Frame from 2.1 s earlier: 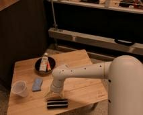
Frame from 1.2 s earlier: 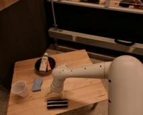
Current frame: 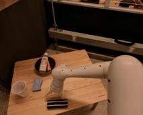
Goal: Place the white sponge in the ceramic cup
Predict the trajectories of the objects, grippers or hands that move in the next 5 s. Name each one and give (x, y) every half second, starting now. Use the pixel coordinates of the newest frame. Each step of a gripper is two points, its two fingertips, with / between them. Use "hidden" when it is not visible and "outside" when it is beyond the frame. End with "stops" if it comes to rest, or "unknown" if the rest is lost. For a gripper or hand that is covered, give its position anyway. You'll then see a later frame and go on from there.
blue-gray sponge: (37, 85) (37, 85) (37, 85) (37, 85) (37, 85) (37, 85) (37, 85) (37, 85) (38, 84) (39, 84) (41, 83)
robot's right gripper: (61, 98)/(45, 97) (58, 87)/(43, 85) (59, 83)/(44, 81) (59, 84)/(44, 80) (54, 83)/(39, 81) (48, 81)/(32, 80) (46, 82)/(30, 83) (45, 83)/(30, 85) (43, 84)/(30, 86) (39, 85)/(35, 85) (38, 84)/(36, 85)

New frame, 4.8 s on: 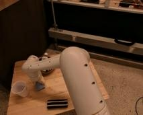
blue-gray sponge: (39, 84) (43, 81) (44, 79) (40, 80) (33, 82) (32, 82) (28, 77) (23, 75) (17, 76) (14, 77) (12, 79)
robot's right gripper: (37, 85)/(36, 85) (40, 81)/(39, 81) (42, 78)/(41, 77) (36, 81)/(35, 81) (30, 84)/(28, 84) (30, 84)/(28, 84) (26, 79)/(25, 79) (22, 77)/(21, 77) (16, 78)/(14, 78) (11, 79)/(10, 80) (10, 82)/(9, 83)

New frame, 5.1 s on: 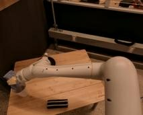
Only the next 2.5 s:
blue-gray sponge: (12, 80) (12, 81) (13, 83) (14, 84) (14, 85) (15, 86)
robot's right gripper: (10, 82)/(9, 83) (10, 83)/(9, 84) (11, 85)/(10, 86) (14, 84)/(8, 89) (18, 80)/(4, 92) (19, 80)/(5, 92)

